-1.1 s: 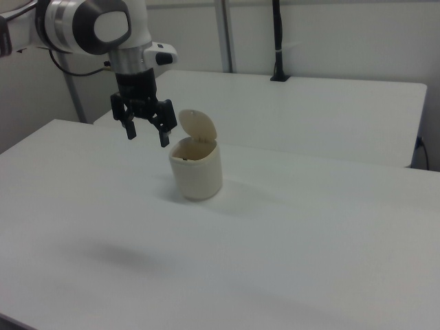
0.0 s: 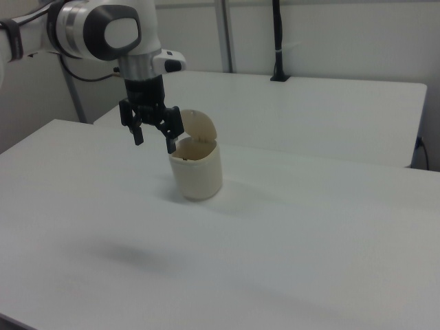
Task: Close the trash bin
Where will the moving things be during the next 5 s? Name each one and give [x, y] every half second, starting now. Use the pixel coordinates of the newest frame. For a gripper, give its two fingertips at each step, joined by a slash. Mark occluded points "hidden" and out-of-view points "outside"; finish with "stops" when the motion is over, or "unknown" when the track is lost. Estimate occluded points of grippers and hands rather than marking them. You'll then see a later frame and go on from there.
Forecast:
cream trash bin lid: [198, 126] [198, 126] [198, 126] [198, 126] [198, 126] [198, 126] [198, 127] [196, 135] [195, 143] [194, 149] [194, 149]
gripper: [172, 151]/[142, 144] [172, 153]/[142, 146] [176, 152]/[150, 146] [174, 134]/[169, 133] [177, 99]/[174, 99] [185, 96]/[184, 96] [198, 99]/[198, 99] [201, 112]/[200, 112] [188, 132]/[188, 132] [185, 152]/[185, 152] [185, 151]/[184, 150]

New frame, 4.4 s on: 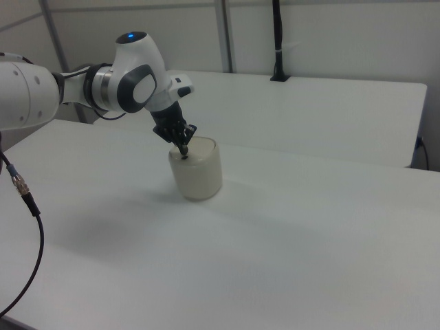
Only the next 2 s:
gripper: [186, 152]/[186, 152] [185, 152]/[185, 152] [173, 144]/[163, 142] [160, 147]/[130, 139] [154, 143]/[122, 134]

